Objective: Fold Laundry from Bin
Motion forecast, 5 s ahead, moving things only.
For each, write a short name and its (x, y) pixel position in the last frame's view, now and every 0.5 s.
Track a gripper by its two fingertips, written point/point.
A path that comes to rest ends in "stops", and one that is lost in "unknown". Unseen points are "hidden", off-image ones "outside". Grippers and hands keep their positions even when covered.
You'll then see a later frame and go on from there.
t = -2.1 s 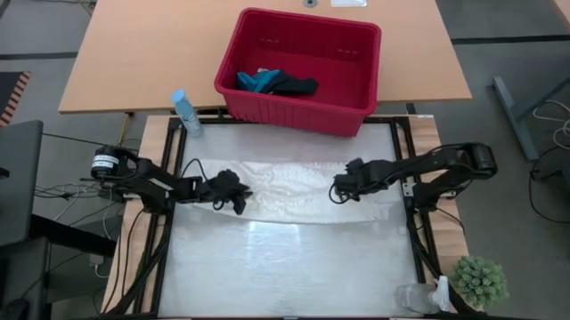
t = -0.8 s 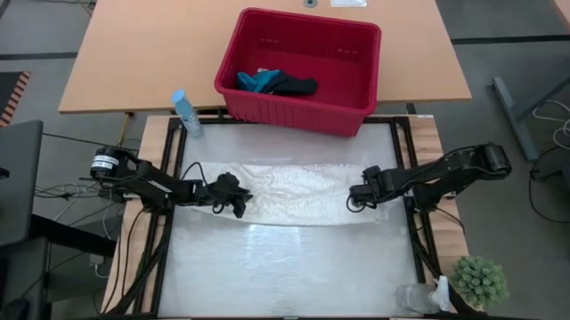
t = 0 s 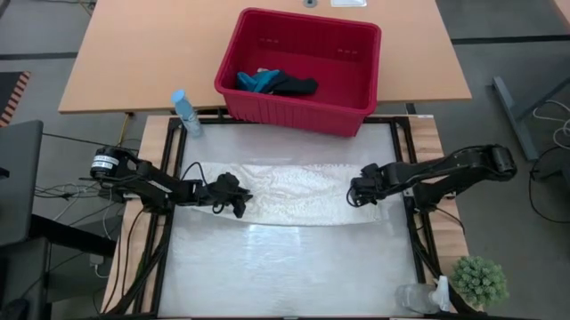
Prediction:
white towel: (288, 194) (288, 194) (286, 194) (285, 194) (285, 194) (287, 197) (289, 197) (289, 197) (287, 196) (276, 197) (272, 198)
robot's left gripper: (245, 197)/(248, 200) (245, 197)/(248, 200) (245, 197)/(248, 200) (246, 197)/(249, 201) (246, 197)/(249, 201) (260, 197)/(262, 201) (279, 187)/(281, 191) (301, 189)/(302, 191) (316, 200)/(316, 200) (307, 189)/(307, 189) (277, 173)/(277, 173)
robot's right gripper: (362, 196)/(380, 189) (362, 191)/(381, 186) (361, 192)/(379, 189) (359, 194)/(372, 192) (360, 195)/(361, 195) (357, 193)/(358, 193) (364, 191)/(365, 191) (361, 186)/(362, 185) (351, 186)/(352, 185) (328, 185)/(328, 185) (307, 188)/(307, 188)

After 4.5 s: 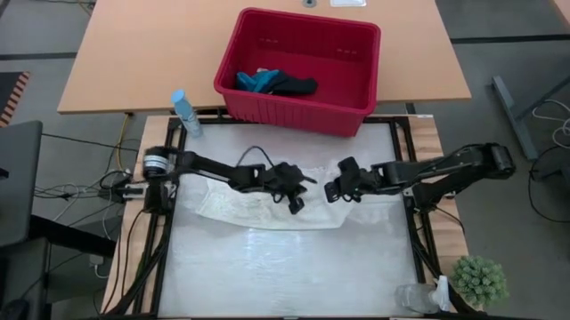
white towel: (276, 197) (272, 198) (268, 198) (265, 198) (265, 198) (265, 198) (265, 198) (265, 198) (277, 199) stops
robot's left gripper: (307, 189)/(307, 189) (277, 173)/(277, 173) (272, 174)/(272, 174) (269, 175)/(269, 175) (271, 184)/(271, 184) (282, 188)/(282, 188) (285, 195)/(285, 195) (282, 200)/(282, 200) (291, 203)/(291, 203) stops
robot's right gripper: (328, 185)/(328, 185) (307, 188)/(307, 188) (295, 191)/(296, 191) (279, 195)/(284, 188) (293, 199)/(300, 189) (318, 192)/(328, 186) (320, 187)/(331, 182) (315, 191)/(326, 187) (324, 191)/(335, 187) (335, 188)/(347, 187) (332, 193)/(344, 193)

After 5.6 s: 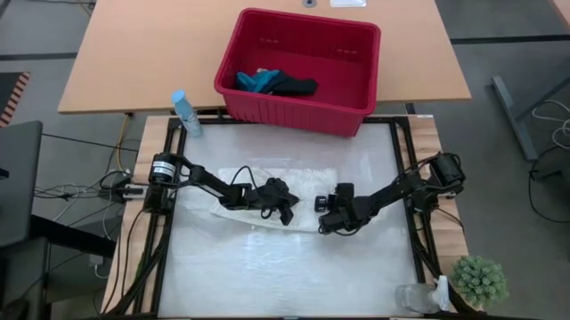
robot's left gripper: (293, 204)/(293, 204) (295, 204)/(295, 204) (302, 201)/(302, 201) (293, 197)/(293, 197) (285, 193)/(285, 193) (292, 198)/(292, 198) (316, 196)/(316, 196) (308, 192)/(308, 192) (283, 192)/(283, 192) (276, 199)/(276, 199) (289, 200)/(289, 200)
robot's right gripper: (330, 199)/(334, 200) (326, 193)/(327, 193) (312, 185)/(313, 184) (314, 182)/(316, 182) (317, 181)/(318, 181) (312, 180)/(313, 180) (308, 174)/(309, 173) stops

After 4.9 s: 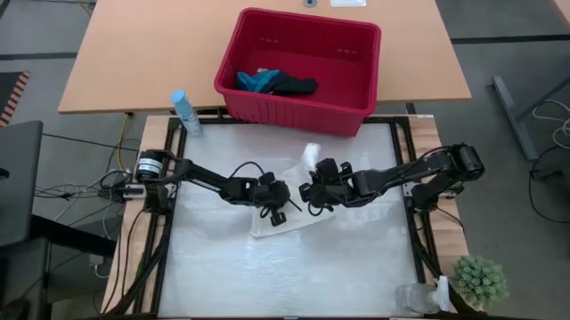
white towel: (289, 197) (289, 199) (288, 201) (284, 204) (280, 207) (277, 210) (277, 210) (277, 210) (277, 210) (277, 210) (272, 213)
robot's left gripper: (285, 200)/(285, 200) (292, 198)/(292, 198) (265, 194)/(265, 194) (258, 192)/(258, 192) (255, 193)/(255, 193) (250, 194)/(250, 194) (252, 191)/(252, 191) (246, 182)/(248, 191) (248, 177)/(250, 189) (256, 185)/(256, 195) (259, 193)/(259, 193)
robot's right gripper: (310, 172)/(312, 172) (308, 172)/(310, 171) (299, 180)/(300, 179) (283, 189)/(284, 188) (273, 201)/(277, 196) (277, 215)/(280, 205) (293, 244)/(291, 233) (297, 238)/(294, 228) (294, 233)/(292, 223) (293, 232)/(291, 223) (284, 226)/(284, 225)

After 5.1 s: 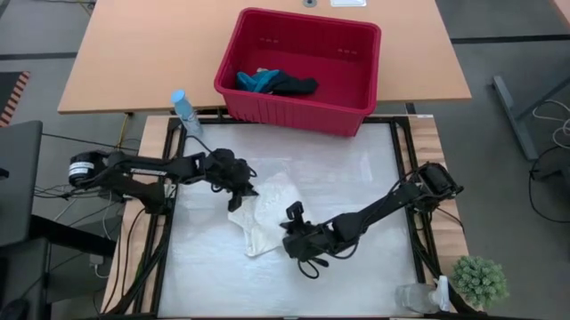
white towel: (271, 214) (255, 222) (249, 225) (247, 225) (247, 224) (247, 223) (248, 223) (252, 224) (256, 226) (258, 228) (260, 229)
robot's left gripper: (259, 192)/(259, 192) (246, 189)/(246, 189) (246, 195)/(246, 195) (244, 193)/(244, 193) (235, 189)/(235, 191) (215, 188)/(217, 192) (224, 217)/(224, 217) (228, 227)/(228, 227) (249, 231)/(249, 231) (266, 228)/(266, 228) (247, 214)/(247, 214)
robot's right gripper: (282, 227)/(281, 226) (267, 238)/(267, 238) (254, 252)/(253, 251) (244, 249)/(243, 246) (248, 247)/(247, 245) (248, 246)/(247, 244) (250, 245)/(248, 243) (249, 243)/(248, 241) (251, 247)/(250, 244) (255, 244)/(254, 242) (248, 239)/(247, 237)

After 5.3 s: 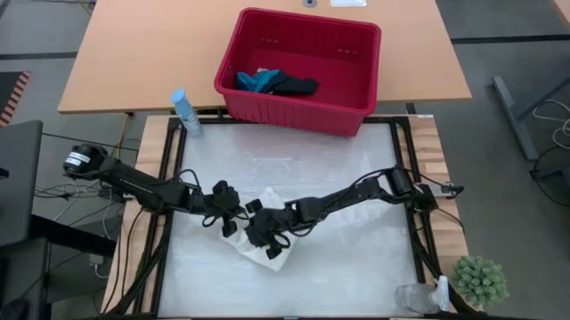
robot's left gripper: (246, 210)/(246, 210) (237, 207)/(237, 207) (231, 203)/(231, 203) (234, 212)/(234, 212) (246, 226)/(246, 226) (235, 241)/(235, 241) (234, 241)/(234, 241) (235, 242)/(235, 242) (241, 230)/(241, 230) (251, 217)/(251, 217) (255, 223)/(255, 223)
robot's right gripper: (247, 241)/(244, 233) (251, 240)/(243, 225) (265, 234)/(259, 222) (253, 223)/(248, 212) (249, 219)/(244, 207) (254, 217)/(249, 205) (257, 208)/(253, 196) (263, 205)/(260, 193) (263, 218)/(257, 206) (265, 246)/(260, 235) (264, 247)/(261, 239)

